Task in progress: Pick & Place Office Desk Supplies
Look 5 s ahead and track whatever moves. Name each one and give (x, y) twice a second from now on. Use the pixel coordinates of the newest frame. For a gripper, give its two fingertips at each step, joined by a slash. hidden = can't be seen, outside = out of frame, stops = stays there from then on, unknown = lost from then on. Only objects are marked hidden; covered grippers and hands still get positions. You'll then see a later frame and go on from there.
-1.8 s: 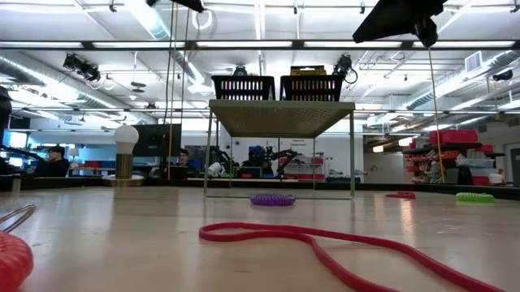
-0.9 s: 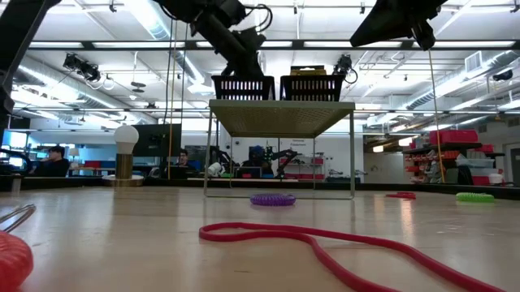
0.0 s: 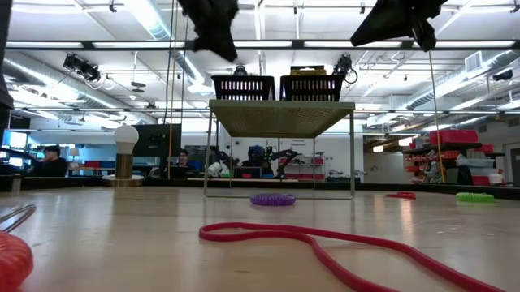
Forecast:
yellow and green Crayola box: hidden hidden hidden hidden hidden hidden (54, 84) (218, 65) (258, 66) (282, 53) (294, 30)
robot's left gripper: (233, 64)/(237, 60) (181, 35)/(181, 35) outside outside outside outside (25, 88)/(25, 88) (193, 73)/(193, 73) (232, 85)/(232, 85) (236, 87)/(236, 87) (222, 72)/(226, 48)
robot's right gripper: (352, 44)/(352, 44) (352, 44)/(352, 44) (353, 44)/(353, 45) (347, 33)/(347, 34) (340, 22)/(341, 23) (340, 23)/(341, 24) (340, 23)/(341, 24) (343, 20)/(344, 22) (313, 22)/(330, 56) (287, 35)/(299, 63) (310, 24)/(318, 44)

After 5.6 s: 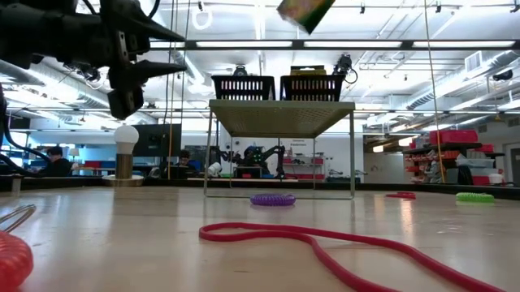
yellow and green Crayola box: (308, 3) (312, 48) (315, 67) (314, 72) (311, 76) stops
robot's left gripper: (185, 67)/(184, 40) (186, 68)/(185, 46) stops
robot's right gripper: outside (322, 35)/(321, 40) (323, 55)/(321, 58) (320, 63)/(317, 65) (318, 64)/(316, 65) (317, 65)/(314, 65) (318, 52)/(316, 52) (317, 46)/(317, 46) (310, 72)/(310, 73) (308, 83)/(308, 83) (309, 96)/(309, 96)

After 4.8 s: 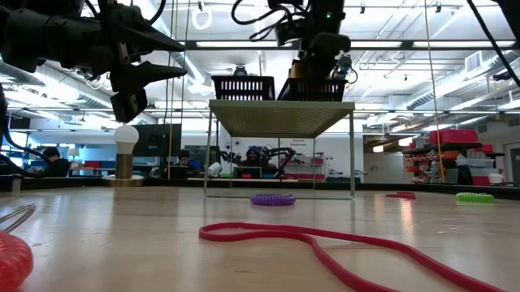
black slotted basket: (312, 90) (312, 90) (312, 90) (307, 90) (301, 90) (301, 90) (301, 90) (301, 90) hidden hidden hidden
robot's left gripper: (185, 72)/(184, 50) (185, 71)/(184, 49) (185, 71)/(184, 49) (185, 72)/(184, 50) (181, 84)/(180, 63) (149, 107)/(149, 106) (142, 140)/(141, 139) (142, 141)/(141, 140) (142, 141)/(141, 140) (142, 142)/(141, 141) (149, 143)/(148, 142)
robot's right gripper: (313, 97)/(313, 97) (304, 95)/(304, 95) (332, 61)/(332, 61) (345, 87)/(345, 87) (348, 70)/(348, 71) (408, 43)/(407, 44) (421, 30)/(421, 39) (287, 130)/(294, 135) (260, 177)/(265, 173) (274, 209)/(275, 206) (265, 96)/(265, 96)

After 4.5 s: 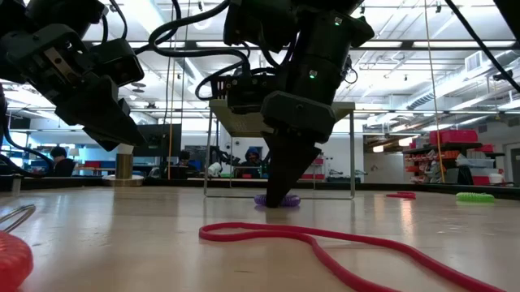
purple spiral band: (277, 200) hidden hidden (249, 4) (248, 42) (247, 80) hidden hidden hidden hidden hidden
robot's left gripper: (142, 142)/(141, 141) (149, 143)/(148, 142) (154, 143)/(154, 142) (156, 143)/(156, 142) (158, 143)/(158, 142) (160, 147)/(160, 146) (161, 146)/(161, 145) (161, 146)/(161, 145) (167, 136)/(167, 135) (161, 129)/(160, 128) (136, 119)/(136, 118)
robot's right gripper: (274, 209)/(275, 206) (265, 96)/(265, 96) outside outside (240, 35)/(241, 36) (241, 72)/(242, 72) (243, 86)/(246, 86) (239, 79)/(249, 81) (271, 25)/(272, 25) (344, 21)/(344, 22) (400, 75)/(400, 75)

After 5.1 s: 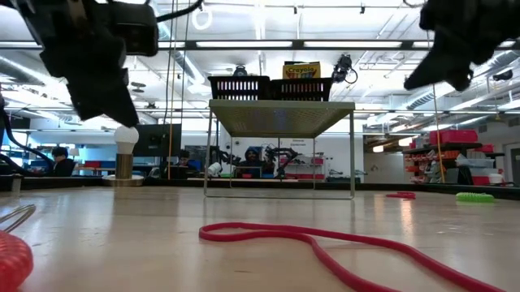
orange-red spiral keychain: (4, 255) (4, 255) (4, 255) (2, 260) (3, 258) (8, 249) (11, 237) (10, 221) (13, 226) stops
robot's left gripper: (136, 123)/(135, 121) (138, 151)/(138, 149) outside outside outside outside outside outside outside outside outside
robot's right gripper: (405, 86)/(405, 87) (405, 105)/(405, 107) (398, 100)/(398, 102) stops

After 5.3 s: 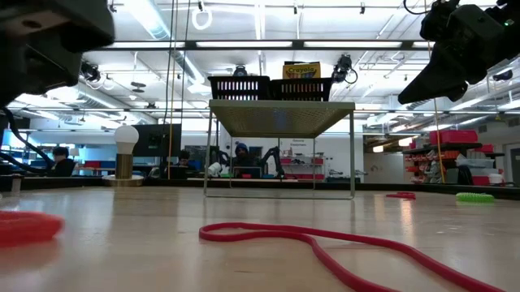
orange-red spiral keychain: (19, 227) (149, 119) (231, 64) (240, 87) hidden hidden hidden hidden hidden hidden hidden
robot's left gripper: outside (138, 60)/(140, 59) (223, 56)/(224, 55) (236, 84)/(240, 81) (232, 55)/(237, 47) (208, 48)/(208, 47) (182, 90)/(182, 89) (171, 106)/(171, 104) stops
robot's right gripper: (399, 100)/(399, 102) (399, 100)/(399, 102) (395, 97)/(396, 100) (392, 96)/(394, 99) (394, 96)/(394, 98) (395, 93)/(395, 93) (398, 90)/(398, 91) (439, 139)/(439, 143) (409, 167)/(426, 172) (401, 188)/(420, 192) (405, 200)/(414, 200)

